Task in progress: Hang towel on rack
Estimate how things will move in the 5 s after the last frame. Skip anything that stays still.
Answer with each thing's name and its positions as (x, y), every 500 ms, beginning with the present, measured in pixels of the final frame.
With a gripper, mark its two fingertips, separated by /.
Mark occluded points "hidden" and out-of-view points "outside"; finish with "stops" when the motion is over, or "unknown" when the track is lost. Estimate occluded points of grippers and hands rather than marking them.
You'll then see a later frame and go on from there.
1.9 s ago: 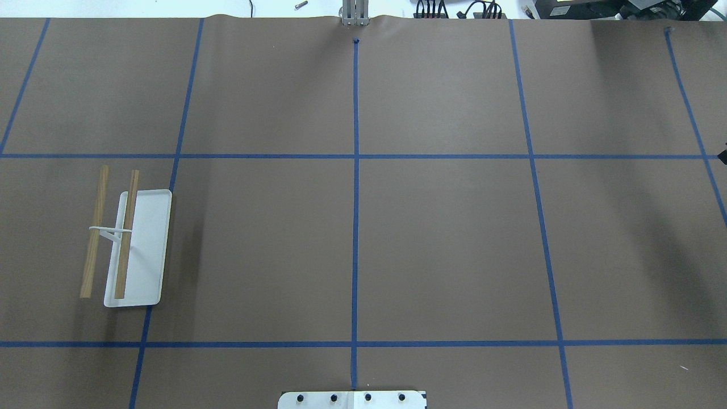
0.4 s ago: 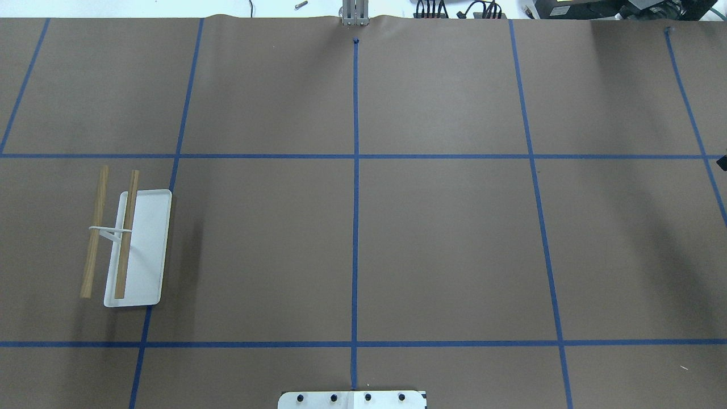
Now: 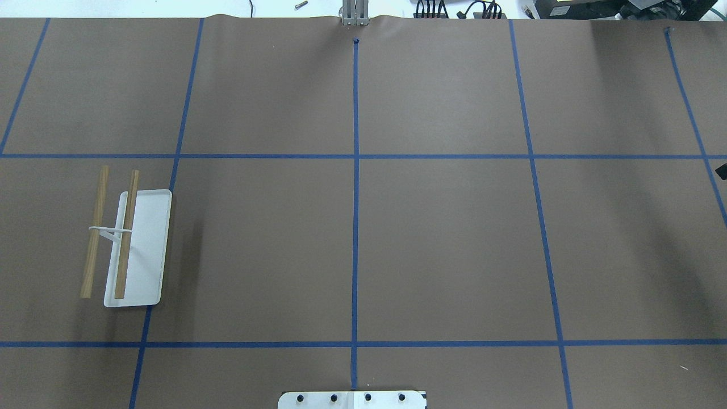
blue and grey towel: hidden hidden hidden hidden hidden hidden hidden hidden (667, 141) (602, 137) (502, 127)
robot's left gripper: outside outside outside outside outside outside outside outside outside outside (50, 106)/(84, 69)
robot's right gripper: (720, 175)/outside (726, 184)/outside outside outside outside outside outside outside outside (644, 79)/(645, 79) (558, 61)/(559, 62)

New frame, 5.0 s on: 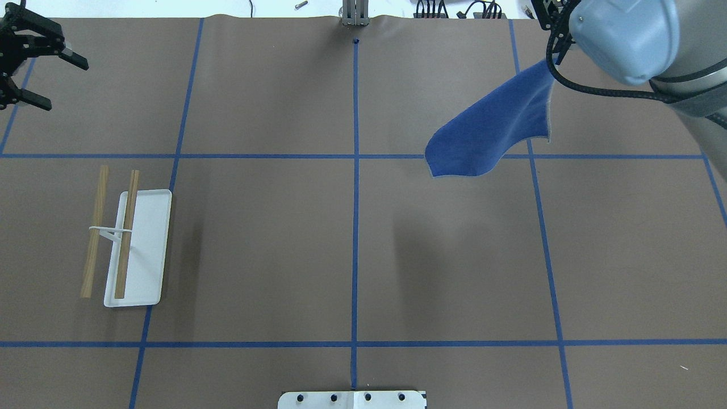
blue and grey towel: (495, 126) (463, 122) (430, 118) (396, 110) (381, 111) (379, 117) (376, 116) (373, 114) (371, 110) (368, 131) (316, 162)
robot's left gripper: (52, 106)/(87, 69) (148, 109)/(179, 62) (259, 143)/(280, 92) (300, 160)/(315, 108) (316, 160)/(329, 107) (320, 152)/(332, 98) (329, 158)/(339, 115) (330, 160)/(340, 116) (337, 142)/(337, 141) (335, 141)/(335, 140) (302, 152)/(303, 151)
robot's right gripper: (553, 61)/(554, 61) (477, 59)/(478, 60) (436, 49)/(437, 50) (407, 27)/(408, 28) (393, 32)/(394, 32) (384, 38)/(386, 39) (377, 34)/(378, 35) (375, 34)/(376, 34) (374, 33)/(376, 34) (360, 16)/(397, 41) outside/(441, 43)

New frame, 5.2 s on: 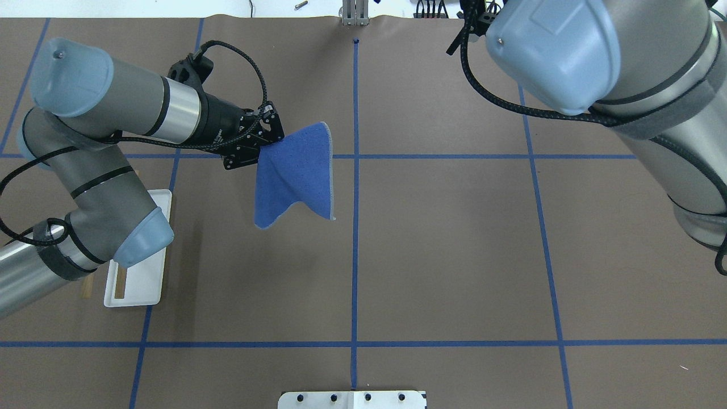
blue and grey towel: (294, 173) (249, 138) (236, 136) (209, 133) (170, 184) (134, 231) (119, 240) (111, 242) (108, 242) stops
robot's left gripper: (290, 150)/(291, 149) (242, 120)/(243, 119) (232, 97)/(233, 97) (200, 96)/(200, 96) (169, 163)/(170, 163) (126, 198)/(126, 198) (89, 219)/(89, 219) (82, 221)/(82, 221) (78, 220)/(79, 220) (75, 219)/(75, 219) (69, 220)/(73, 214)
robot's right gripper: (383, 3)/(449, 48) (396, 14)/(459, 57) (406, 18)/(467, 60) (415, 24)/(475, 65) (423, 31)/(482, 72) stops

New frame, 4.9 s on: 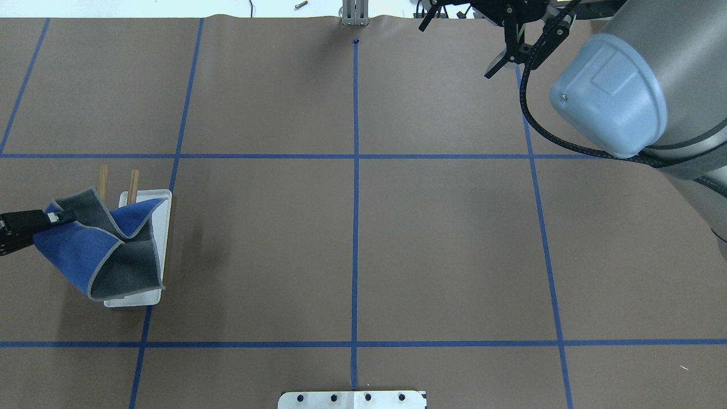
robot's left gripper: (72, 219)/(74, 216) (53, 226)/(63, 210) (5, 199)/(17, 179) outside outside outside outside outside outside outside outside
robot's right gripper: (426, 30)/(486, 71) (426, 30)/(486, 71) (444, 36)/(503, 75) (539, 54)/(598, 78) (647, 94)/(705, 99) (719, 135)/outside outside outside outside outside outside

